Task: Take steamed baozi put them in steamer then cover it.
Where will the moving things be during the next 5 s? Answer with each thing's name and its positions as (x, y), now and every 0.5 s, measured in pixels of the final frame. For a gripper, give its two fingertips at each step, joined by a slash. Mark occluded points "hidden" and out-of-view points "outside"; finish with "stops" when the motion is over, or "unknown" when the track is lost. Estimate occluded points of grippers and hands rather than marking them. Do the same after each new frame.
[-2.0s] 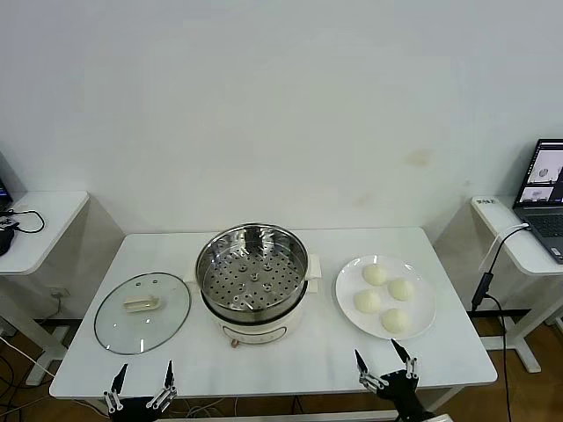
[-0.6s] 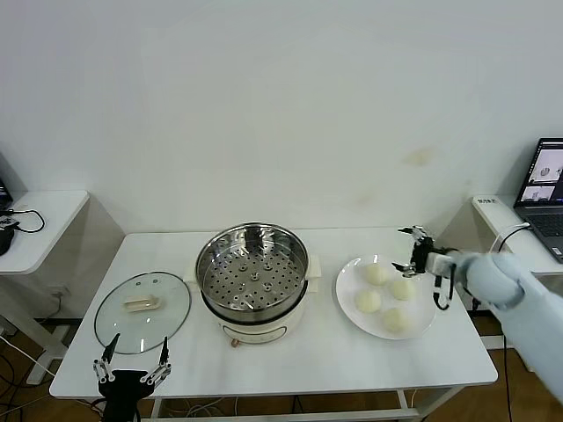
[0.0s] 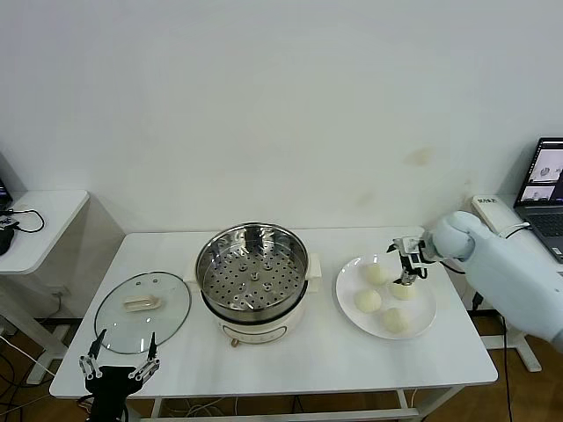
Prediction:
white baozi: (375, 273) (375, 273) (375, 273) (375, 273) (376, 261) (355, 225) (300, 222) (260, 244) (249, 250) stops
robot's left gripper: (108, 330)/(155, 333) (103, 329)/(151, 332) (104, 328)/(151, 331) (105, 326)/(153, 330) (110, 324)/(157, 328) (114, 321)/(160, 325) (110, 319)/(157, 323) (103, 317)/(151, 320) (101, 316)/(149, 319) (99, 314)/(147, 317) (94, 308)/(143, 311)
robot's right gripper: (387, 256)/(392, 284) (378, 260)/(383, 286) (374, 263)/(378, 286) (375, 262)/(379, 281) (374, 244)/(377, 265) (336, 209)/(342, 232) (275, 219)/(287, 242) (246, 239)/(264, 256) (239, 244)/(260, 256) (241, 235)/(267, 253) (278, 213)/(298, 241)

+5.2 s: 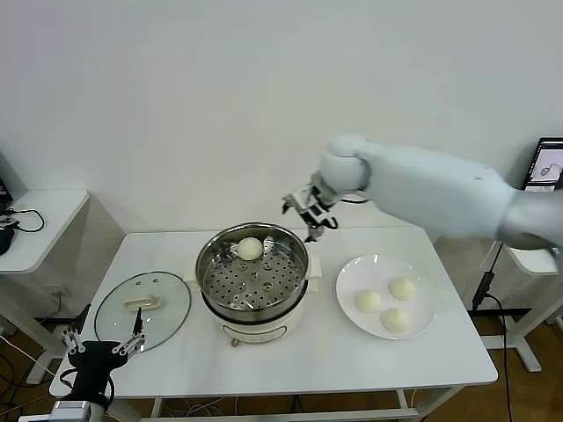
white baozi: (368, 301) (368, 301) (368, 301) (368, 301) (367, 299) (367, 294) (370, 272) (340, 228) (273, 241) (232, 266) (223, 269)
robot's left gripper: (93, 305)/(141, 308) (96, 302)/(143, 306) (90, 304)/(137, 308) (84, 305)/(132, 309) (84, 305)/(132, 308) (83, 304)/(131, 308) (86, 300)/(134, 303) (85, 294)/(133, 298) (79, 291)/(128, 294) (75, 289)/(125, 292) (74, 289)/(125, 291)
robot's right gripper: (308, 215)/(323, 245) (368, 251)/(378, 283) (372, 282)/(380, 312) (366, 284)/(373, 312) (368, 287)/(373, 313) (368, 288)/(373, 310) (369, 254)/(374, 276) (331, 215)/(334, 240) (266, 236)/(269, 262) (233, 256)/(234, 281) (228, 256)/(228, 280)

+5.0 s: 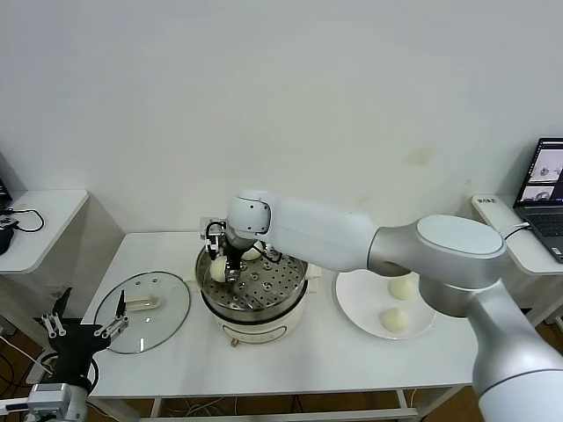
white baozi: (395, 320) (395, 320) (395, 320) (395, 320) (395, 320) (395, 320) (395, 320) (395, 320) (393, 316) (375, 275) (357, 233)
robot's left gripper: (74, 289)/(125, 291) (73, 288)/(124, 291) (76, 289)/(127, 291) (86, 290)/(135, 293) (94, 294)/(142, 298) (89, 297)/(137, 301) (87, 298)/(135, 302) (88, 298)/(136, 302) (87, 298)/(135, 301) (88, 296)/(136, 299) (88, 292)/(136, 296)
robot's right gripper: (228, 256)/(228, 280) (231, 248)/(232, 278) (275, 226)/(284, 257) (354, 247)/(368, 278) (395, 281)/(408, 313) (398, 302)/(410, 332) (391, 305)/(401, 334) (390, 306)/(399, 332) (391, 307)/(397, 327) (390, 277)/(395, 297) (356, 220)/(362, 242)

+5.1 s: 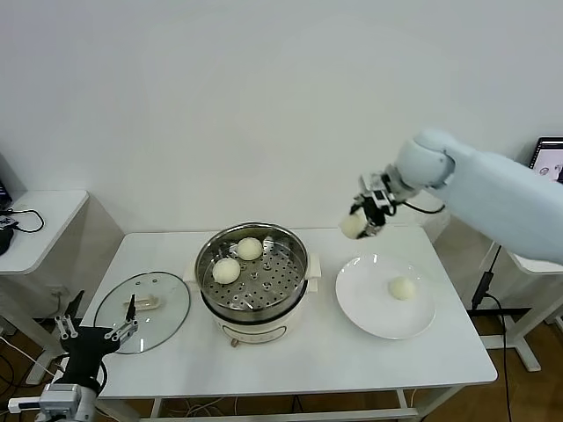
white baozi: (354, 225) (292, 230) (259, 273) (255, 285) (252, 294) stops
robot's left gripper: (86, 292)/(135, 296) (76, 294)/(126, 297) (70, 292)/(121, 295) (69, 292)/(120, 294) (69, 291)/(120, 293) (69, 288)/(120, 291) (73, 285)/(123, 289) (78, 287)/(128, 291) stops
robot's right gripper: (345, 212)/(352, 235) (282, 226)/(293, 247) (250, 268)/(267, 286) (243, 283)/(263, 298) (237, 274)/(264, 295) (265, 235)/(288, 263) (344, 230)/(356, 260) (392, 256)/(401, 286) (405, 272)/(411, 300) stops

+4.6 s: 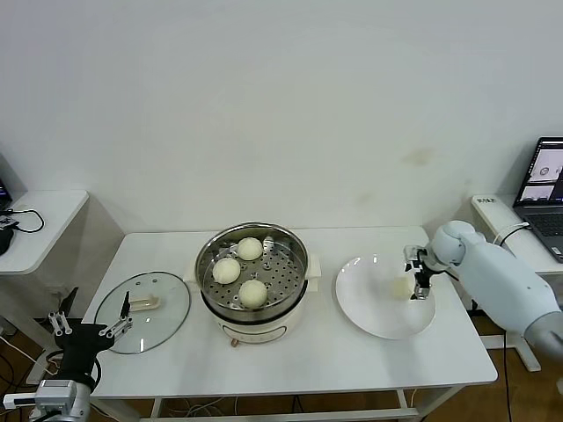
white baozi: (401, 288) (401, 288) (400, 288) (390, 255) (358, 228) (303, 229) (277, 252) (278, 266) stops
robot's right gripper: (408, 272)/(411, 299) (405, 277)/(407, 300) (405, 279)/(406, 298) (403, 255)/(406, 275) (361, 209)/(364, 232) (297, 217)/(300, 241) (280, 246)/(282, 268) (284, 255)/(285, 277) (286, 239)/(285, 269) (281, 210)/(274, 242) (287, 180)/(266, 209)

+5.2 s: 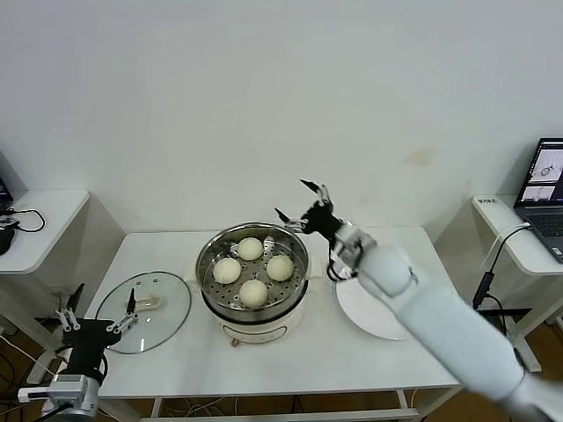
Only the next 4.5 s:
glass lid with cream handle: (142, 313) (142, 313) (142, 313) (142, 313) (142, 313) (142, 313) (142, 313) (140, 312) (130, 304) (117, 295)
robot's left gripper: (86, 285)/(134, 289) (91, 288)/(134, 300) (105, 295)/(128, 317) (118, 290)/(128, 313) (126, 285)/(133, 307) (131, 281)/(137, 304) (132, 273)/(137, 296) (132, 271)/(136, 290) (125, 279)/(127, 284) (114, 264)/(115, 266)
robot's right gripper: (305, 180)/(278, 205) (379, 220)/(343, 233) (452, 265)/(411, 269) (477, 288)/(434, 289) (489, 299)/(444, 299) (492, 307)/(446, 306) (488, 311)/(443, 311) (483, 313)/(439, 313) (479, 311)/(435, 312) (470, 308)/(426, 310)

